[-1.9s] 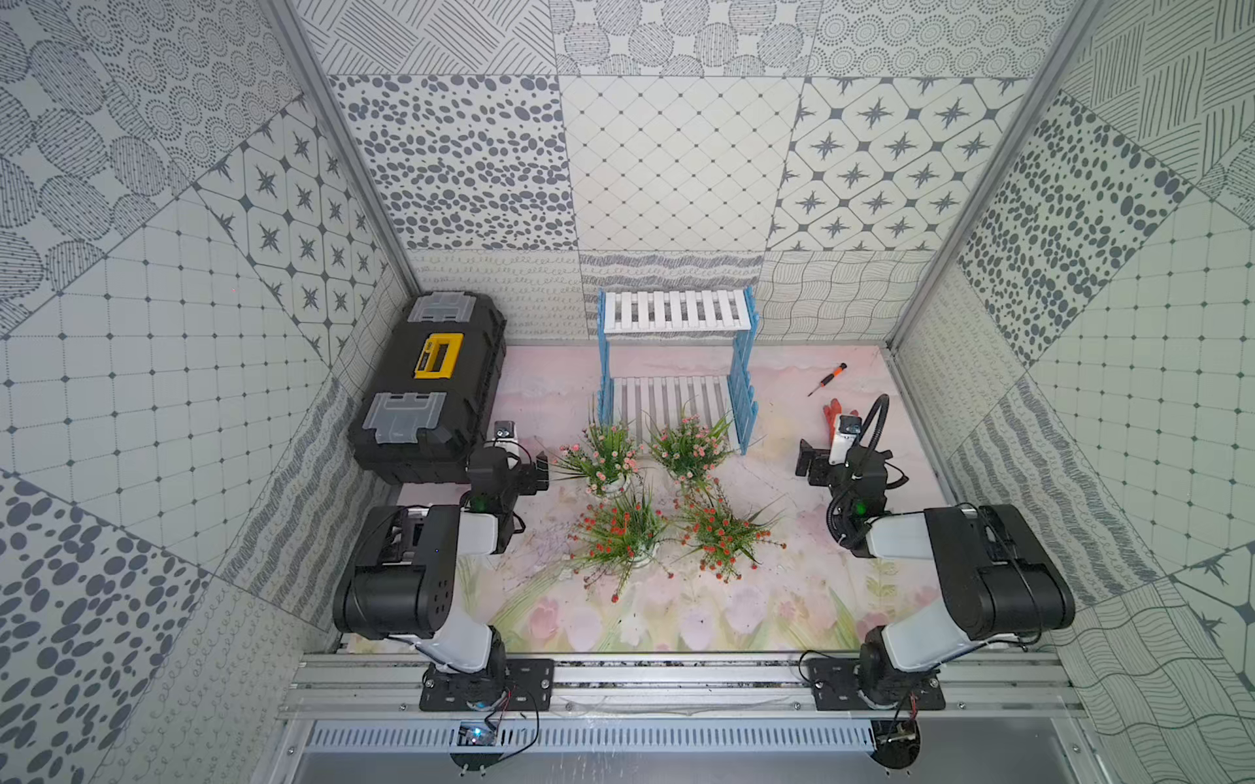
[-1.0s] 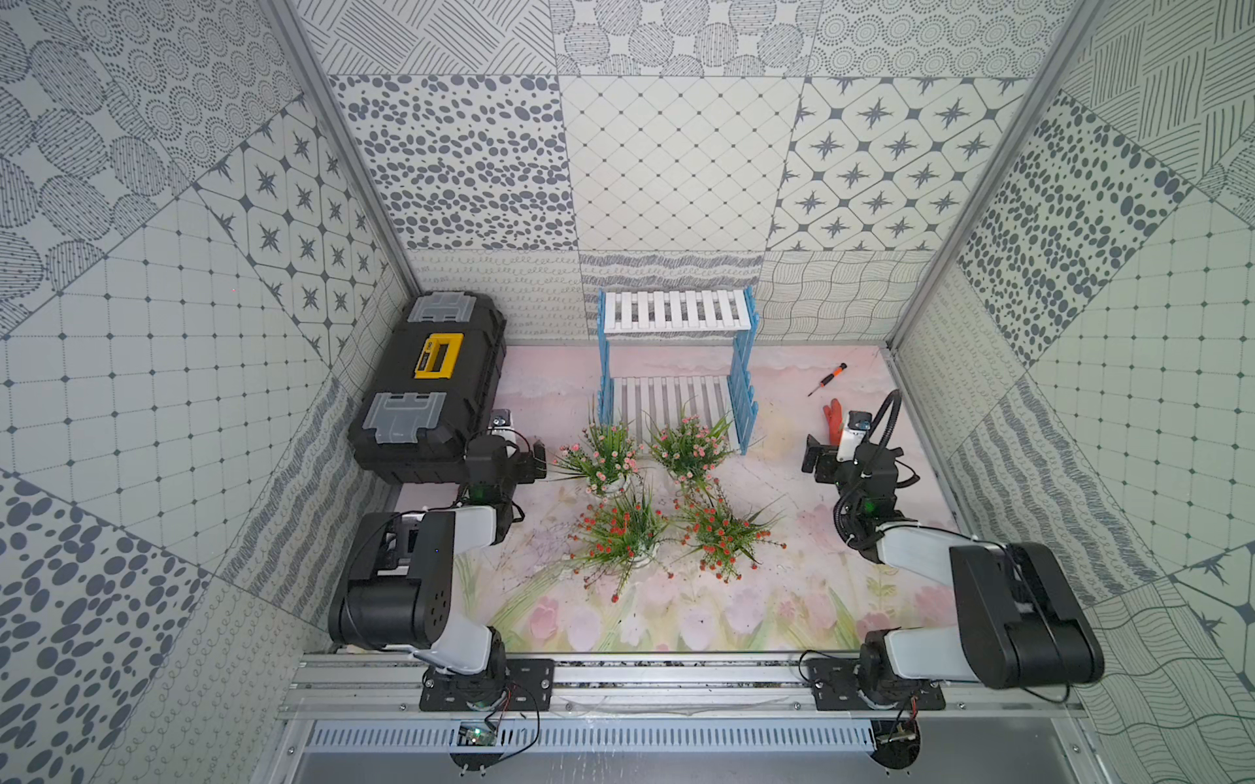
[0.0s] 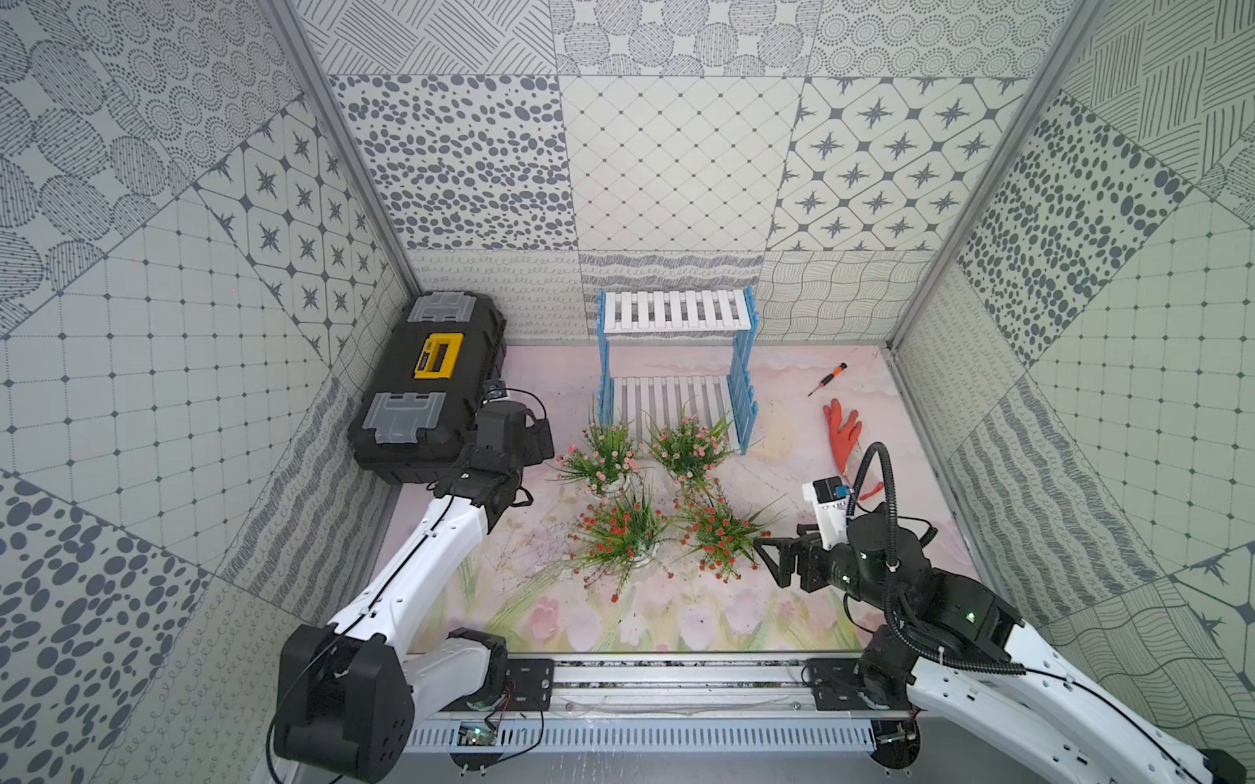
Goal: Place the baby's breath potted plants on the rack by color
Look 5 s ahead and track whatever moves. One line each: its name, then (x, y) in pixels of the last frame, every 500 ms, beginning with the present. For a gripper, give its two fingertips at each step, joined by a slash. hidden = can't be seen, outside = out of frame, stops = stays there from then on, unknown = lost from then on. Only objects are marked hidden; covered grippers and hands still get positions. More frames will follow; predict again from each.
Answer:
red-flowered plant in white pot: (720, 531) (720, 531) (718, 530) (715, 528) (711, 526) (708, 523) (708, 523) (725, 512) (733, 482) (708, 381) (697, 299)
robot's left gripper: (486, 435)/(538, 426) (481, 441)/(533, 430) (477, 445)/(529, 432) (477, 445)/(529, 430) (478, 446)/(530, 431) (478, 447)/(529, 433) (477, 449)/(529, 434) (475, 448)/(527, 432) (475, 444)/(527, 429) (471, 446)/(524, 430) (468, 455)/(522, 436)
robot's right gripper: (753, 543)/(795, 531) (720, 604)/(763, 574) (713, 585)/(753, 554) (704, 565)/(745, 537) (695, 548)/(735, 521) (691, 539)/(727, 514) (689, 537)/(725, 512) (699, 530)/(736, 505) (710, 493)/(751, 465) (683, 390)/(723, 367) (676, 309)/(716, 290)

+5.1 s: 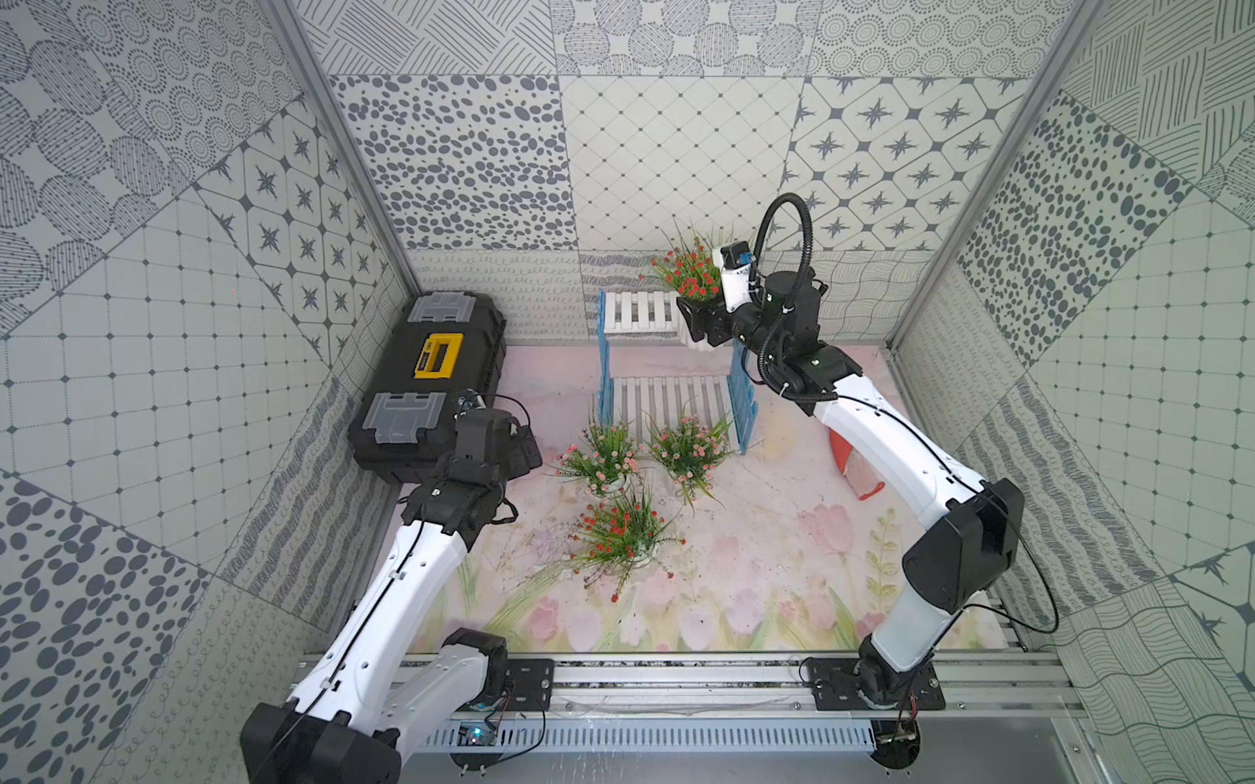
red-flowered plant in white pot: (696, 284) (698, 257) (703, 260) (706, 262) (710, 265) (712, 267) stops
robot's right gripper: (677, 299)/(717, 280) (683, 267)/(722, 251) (687, 269)/(726, 255) (690, 271)/(729, 257) (693, 273)/(733, 259) (693, 275)/(739, 259) (704, 278)/(752, 261) (744, 301)/(798, 284) (725, 435)/(774, 403) (698, 574)/(729, 528) (649, 599)/(675, 552)

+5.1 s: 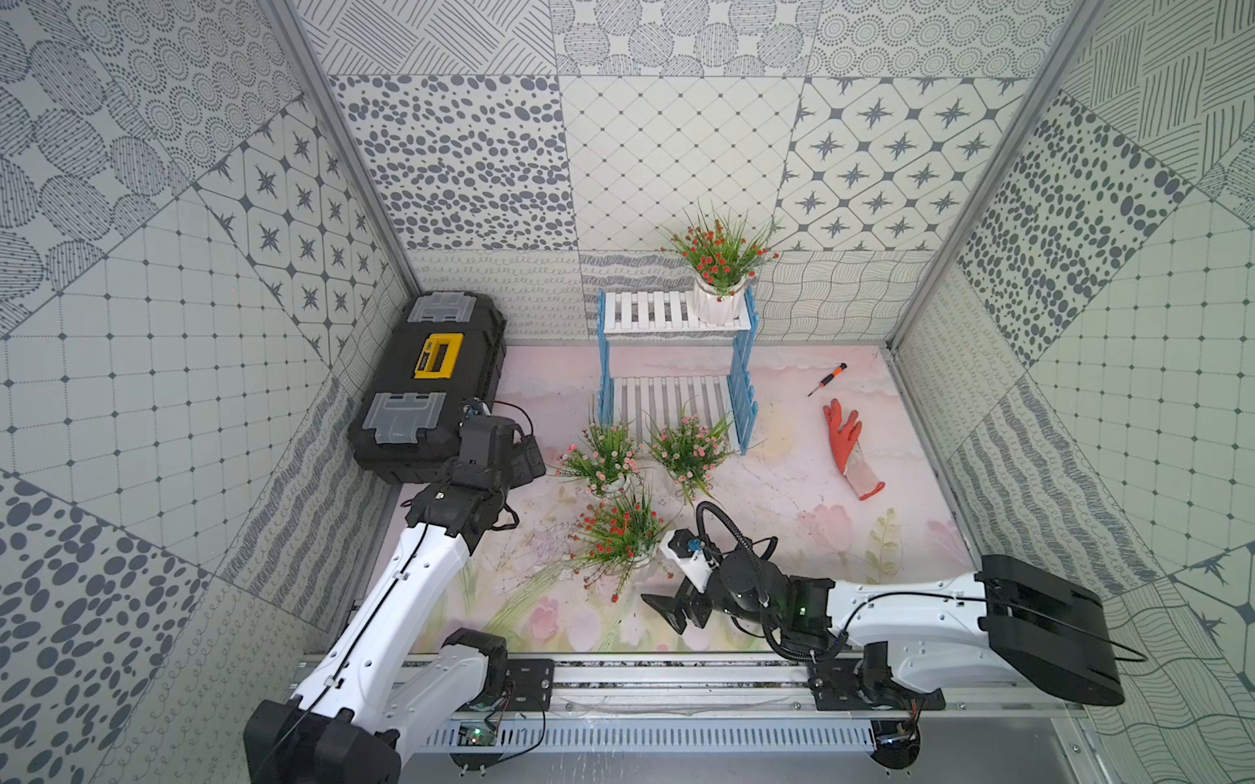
red-flowered plant in white pot: (620, 535) (620, 535) (620, 535) (620, 535) (620, 535) (621, 533) (625, 526) (622, 523) (625, 522) (634, 505) (648, 434)
robot's right gripper: (642, 597)/(669, 549) (625, 581)/(654, 536) (622, 573)/(653, 530) (625, 584)/(655, 541) (616, 573)/(647, 529) (622, 553)/(653, 515) (617, 553)/(648, 515) (616, 549)/(645, 513) (618, 554)/(647, 517) (629, 545)/(660, 502) (644, 472)/(680, 430)

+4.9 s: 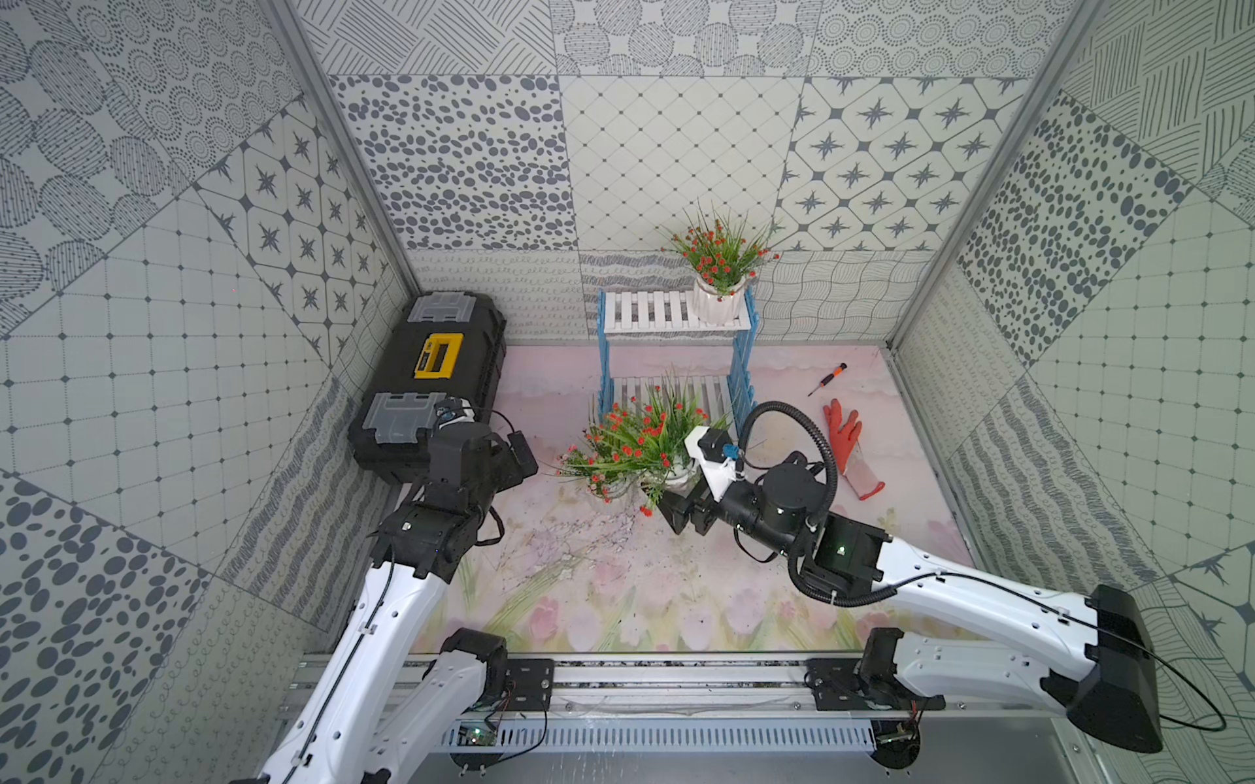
red-flowered plant in white pot: (651, 447) (625, 353) (627, 296) (618, 257) (618, 259) (623, 261) (628, 263) stops
robot's left gripper: (467, 459)/(521, 438) (466, 467)/(520, 446) (476, 476)/(528, 455) (483, 487)/(533, 465) (487, 489)/(535, 466) (489, 488)/(537, 465) (489, 485)/(537, 462) (489, 485)/(537, 462) (486, 486)/(535, 463) (485, 483)/(534, 460) (485, 467)/(536, 448)
robot's right gripper: (642, 485)/(678, 442) (616, 392)/(654, 359) (615, 333)/(655, 307) (606, 292)/(646, 268) (608, 291)/(648, 270) (615, 290)/(655, 273) (617, 290)/(658, 274) (621, 292)/(664, 274) (633, 298)/(678, 278) (650, 356)/(698, 328) (710, 469)/(757, 439)

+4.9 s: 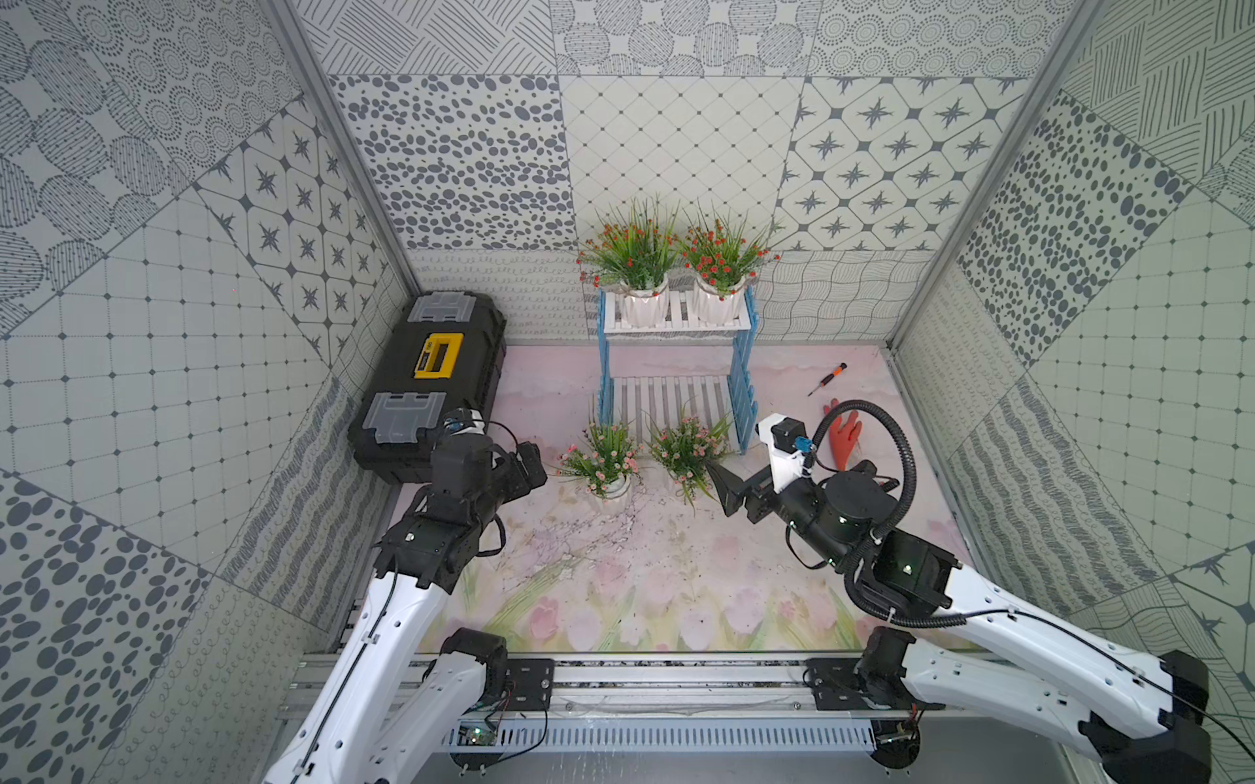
robot's left gripper: (484, 469)/(535, 449) (487, 467)/(538, 449) (504, 512)/(552, 494) (548, 550)/(597, 547) (578, 529)/(624, 541) (585, 503)/(631, 518) (589, 492)/(633, 508) (592, 478)/(637, 493) (595, 468)/(639, 483) stops
robot's right gripper: (706, 460)/(754, 429) (708, 538)/(750, 510) (699, 540)/(742, 517) (697, 512)/(742, 495) (706, 505)/(752, 490) stops

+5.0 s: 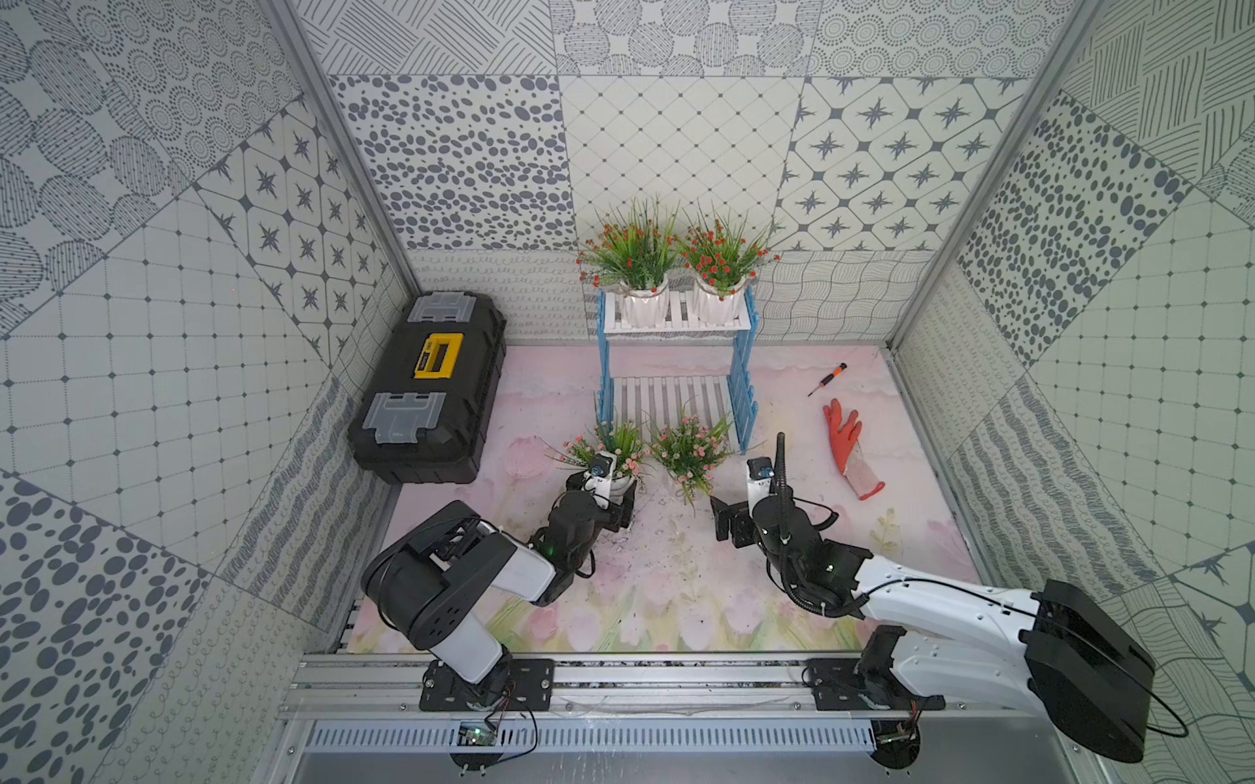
pink-flowered plant in white pot: (610, 461) (612, 453) (624, 445) (631, 423) (635, 403) (635, 390) (638, 382) stops
robot's left gripper: (597, 469)/(634, 483) (597, 464)/(636, 478) (610, 456)/(647, 472) (619, 436)/(656, 450) (625, 414)/(661, 427) (623, 401)/(659, 413) (628, 397)/(664, 409) (635, 385)/(670, 397) stops

